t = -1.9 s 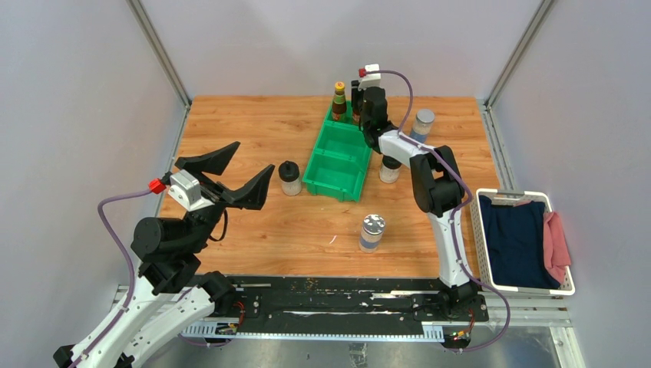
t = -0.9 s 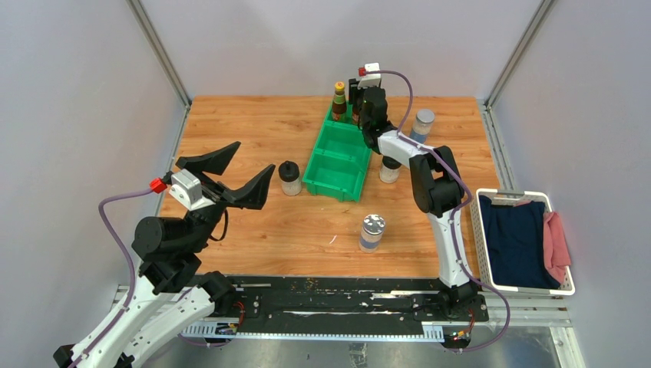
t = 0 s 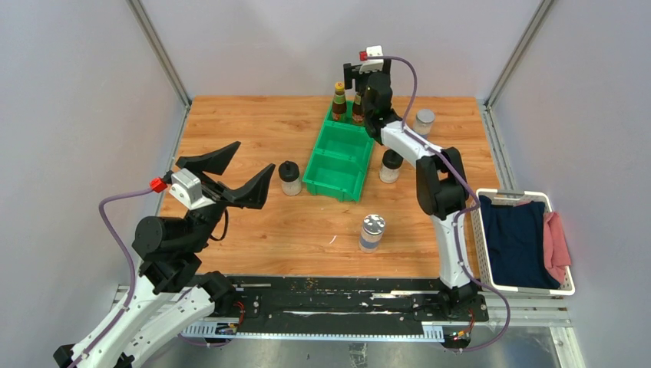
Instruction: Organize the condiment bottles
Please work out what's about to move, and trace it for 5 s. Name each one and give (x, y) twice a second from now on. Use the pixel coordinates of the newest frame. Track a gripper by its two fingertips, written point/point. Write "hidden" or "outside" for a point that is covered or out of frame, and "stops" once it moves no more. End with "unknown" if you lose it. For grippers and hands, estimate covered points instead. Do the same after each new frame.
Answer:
robot's left gripper: (242, 140)/(275, 162) (248, 139)/(279, 160) (251, 124)/(282, 144) (287, 115)/(319, 125) (306, 110)/(338, 117) (320, 85)/(352, 95) (314, 88)/(343, 94) (281, 130)/(312, 132) (273, 153)/(304, 155) (272, 165)/(303, 168) (273, 170)/(301, 172)
robot's right gripper: (350, 67)/(376, 64) (370, 52)/(400, 50) (404, 85)/(438, 87) (414, 107)/(447, 111) (422, 116)/(455, 123) (421, 108)/(453, 115) (414, 111)/(445, 116) (407, 114)/(437, 118) (403, 115)/(434, 119) stops

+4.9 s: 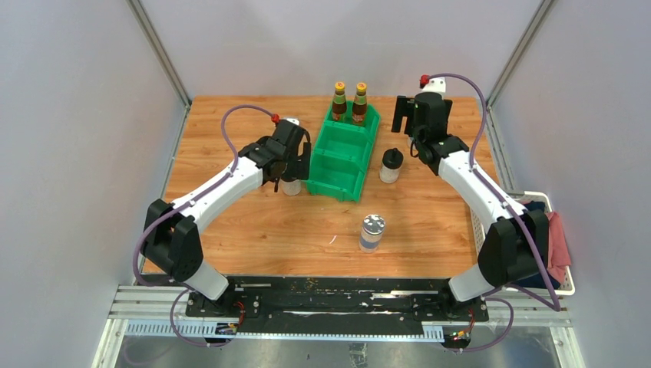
black-capped white shaker bottle: (290, 178) (290, 178) (290, 178) (290, 178) (290, 178) (290, 178) (290, 178) (290, 178) (289, 178) (290, 165) (291, 152)
robot's left gripper: (273, 170)/(301, 172) (275, 170)/(303, 171) (277, 171)/(303, 172) (277, 170)/(302, 171) (277, 171)/(301, 172) (277, 172)/(300, 173) (279, 172)/(298, 173) (281, 172)/(297, 172) (280, 172)/(297, 172) (276, 161)/(294, 161) (277, 147)/(295, 148)

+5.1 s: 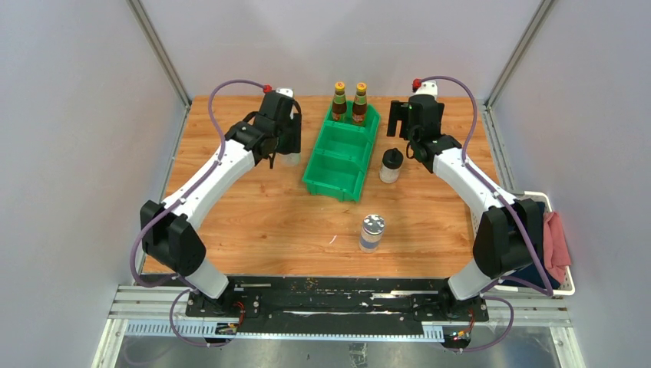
black-capped white shaker bottle: (291, 149) (303, 131) (312, 123) (324, 125) (330, 127) (331, 131) stops
robot's left gripper: (277, 143)/(295, 144) (291, 123)/(309, 125) (300, 116)/(318, 119) (315, 118)/(331, 123) (322, 119)/(337, 126) (324, 123)/(338, 130) (327, 126)/(341, 133) stops

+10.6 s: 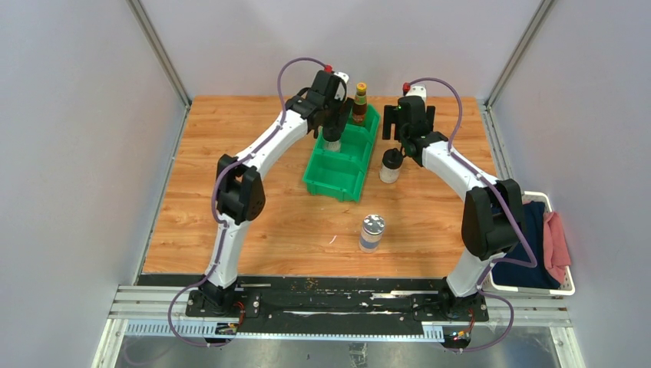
robot's left gripper: (319, 116)/(341, 124) (304, 100)/(331, 108) (292, 108)/(322, 114) (295, 106)/(328, 111) (304, 108)/(336, 114) stops
robot's right gripper: (391, 128)/(419, 129) (388, 130)/(417, 130) (387, 129)/(417, 128) (388, 139)/(418, 137) (381, 146)/(411, 144) (378, 151)/(407, 151) (378, 155)/(406, 156) (379, 154)/(407, 156) (383, 153)/(407, 156) stops

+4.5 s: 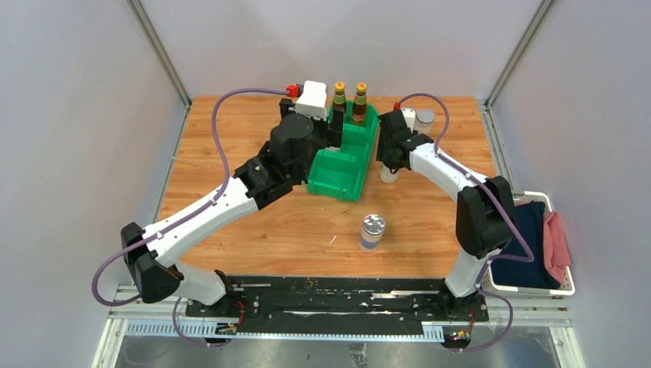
black-capped white shaker bottle: (391, 166) (391, 166) (390, 162) (384, 145) (375, 132) (365, 135) (358, 138) (355, 139) stops
robot's left gripper: (305, 111)/(337, 116) (306, 113)/(337, 118) (305, 112)/(337, 117) (300, 103)/(333, 106) (303, 76)/(338, 79) stops
robot's right gripper: (385, 156)/(403, 158) (385, 156)/(403, 158) (385, 152)/(404, 154) (381, 137)/(400, 138) (370, 118)/(389, 118) (359, 127)/(377, 124) (350, 132)/(367, 128) (347, 135)/(364, 130) stops

